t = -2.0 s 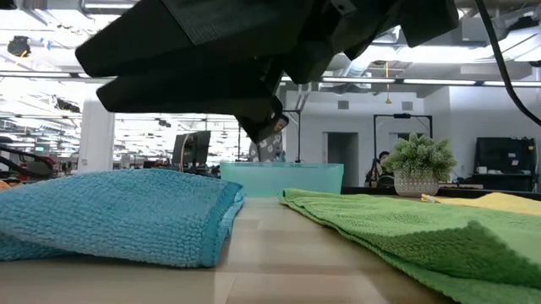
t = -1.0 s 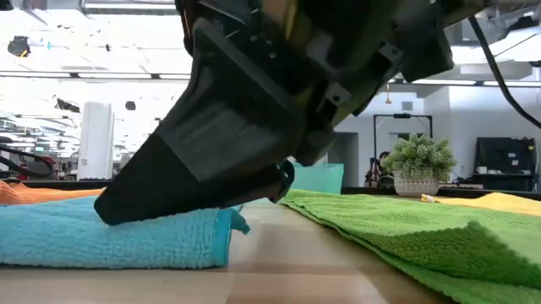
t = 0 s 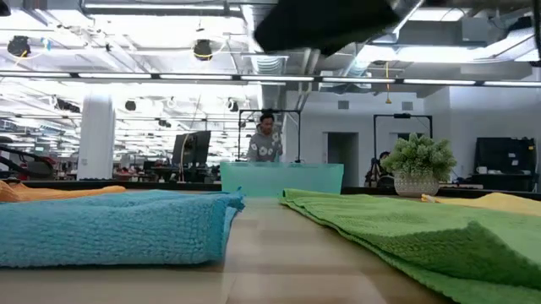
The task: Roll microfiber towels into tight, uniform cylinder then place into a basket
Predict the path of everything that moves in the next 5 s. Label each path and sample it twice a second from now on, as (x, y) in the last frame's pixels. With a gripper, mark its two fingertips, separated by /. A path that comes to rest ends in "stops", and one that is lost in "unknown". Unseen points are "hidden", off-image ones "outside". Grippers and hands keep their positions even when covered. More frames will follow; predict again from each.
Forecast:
robot's right gripper: (288, 11)/(260, 43) (282, 28)/(262, 40) outside/(218, 29) (186, 165)/(182, 150) (181, 274)/(182, 237) (183, 269)/(184, 236) (198, 237)/(196, 205) (187, 228)/(190, 198) (176, 282)/(189, 244) (183, 278)/(192, 250) (185, 278)/(193, 252)

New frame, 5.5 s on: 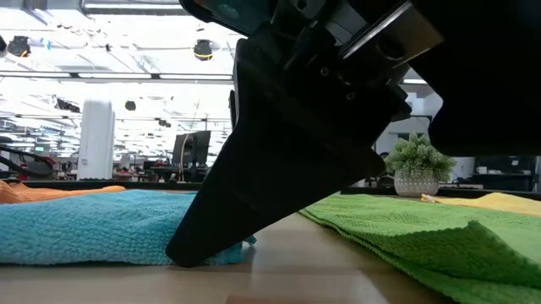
blue microfiber towel: (120, 227) (116, 226) (112, 224) (110, 220) (109, 210) (106, 190) (108, 205) (108, 209) (109, 209) (113, 207) (118, 205)
robot's right gripper: (182, 274)/(190, 252) (174, 268)/(182, 251) (168, 264)/(169, 263) (157, 235)/(159, 235) (146, 216)/(149, 218) (142, 153)/(145, 157) (169, 185)/(171, 188) (186, 210)/(195, 215) (178, 205)/(197, 215) (203, 178)/(214, 188) (236, 152)/(235, 157)

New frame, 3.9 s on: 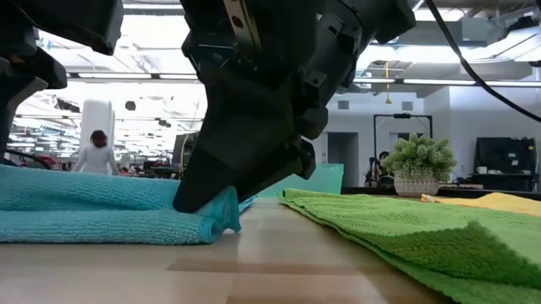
blue microfiber towel: (108, 209) (112, 208) (117, 206) (120, 204) (120, 204) (116, 206) (114, 208) (114, 208) (114, 208) (120, 213) (128, 219)
robot's left gripper: outside outside outside outside outside outside (6, 181)/outside (1, 154)/outside (21, 196)/outside (36, 213)/outside (4, 235)/(2, 237)
robot's right gripper: (177, 205)/(197, 215) (197, 205)/(209, 212) (221, 147)/(226, 155) (188, 107)/(184, 119) (164, 165)/(162, 167) (153, 186)/(161, 179) (154, 245)/(165, 231) (155, 244)/(166, 230) (156, 245)/(166, 230) (157, 248)/(166, 235) (158, 250)/(162, 247)

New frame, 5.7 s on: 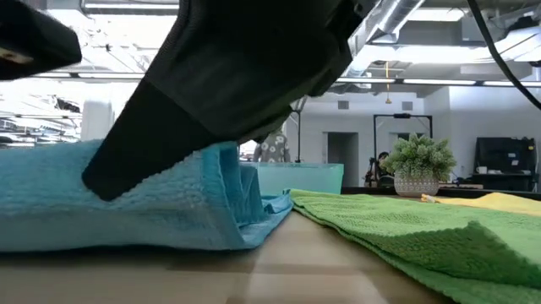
blue microfiber towel: (134, 199) (134, 199) (142, 200) (140, 204) (141, 205) (143, 205) (145, 205) (150, 200) (148, 203) (144, 207) (140, 210)
robot's left gripper: outside outside outside (2, 118)/(1, 118) (17, 221)/(16, 221) (35, 221)/(30, 223) (56, 216)/(25, 226) (60, 213)/(25, 226) (59, 214)/(23, 226) (57, 214)/(20, 227) (65, 210)/(10, 230)
robot's right gripper: (99, 180)/(104, 183) (100, 174)/(105, 178) (129, 184)/(130, 186) (154, 176)/(155, 178) (195, 209)/(196, 210) (192, 228)/(201, 231) (197, 182)/(210, 194) (260, 117)/(253, 121) (210, 117)/(203, 108) (202, 219)/(201, 190) (211, 258)/(215, 232)

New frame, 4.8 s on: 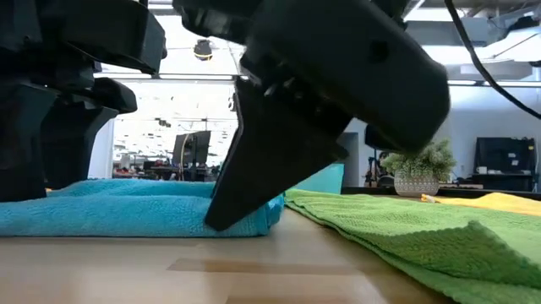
blue microfiber towel: (140, 210) (139, 210) (136, 207) (134, 205) (135, 208) (139, 213) (144, 218) (145, 224) (151, 208) (164, 196) (180, 194)
robot's left gripper: (59, 213)/(17, 228) (69, 206)/(7, 229) (65, 164)/outside (51, 126)/outside (61, 200)/outside (61, 210)/outside outside outside outside (18, 173)/(15, 173) (83, 179)/(82, 179)
robot's right gripper: (210, 232)/(214, 210) (214, 263)/(218, 239) (218, 256)/(220, 249) (212, 253)/(213, 249) (211, 256)/(212, 252) (209, 256)/(211, 252) (197, 259)/(197, 257) (174, 263)/(176, 262) (195, 186)/(196, 189) (218, 172)/(219, 174) (250, 199)/(251, 199)

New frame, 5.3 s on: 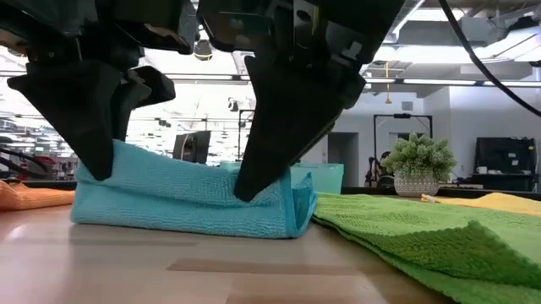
blue microfiber towel: (191, 199) (209, 194) (194, 191) (169, 189) (189, 200) (193, 204) (193, 207) (192, 204) (191, 200) (192, 203) (193, 208)
robot's left gripper: (100, 181)/(99, 181) (126, 190)/(125, 191) (100, 193)/(99, 193) outside (93, 200)/(92, 200) (106, 212)/(102, 212) (100, 213)/(91, 213) (120, 193)/(102, 199) (78, 146)/(40, 154) (132, 157)/(106, 170) (124, 204)/(98, 219)
robot's right gripper: (249, 199)/(250, 199) (265, 188)/(266, 187) (263, 191)/(264, 191) (218, 156)/(220, 158) (249, 188)/(250, 188) (260, 216)/(261, 216) (262, 232)/(263, 231) stops

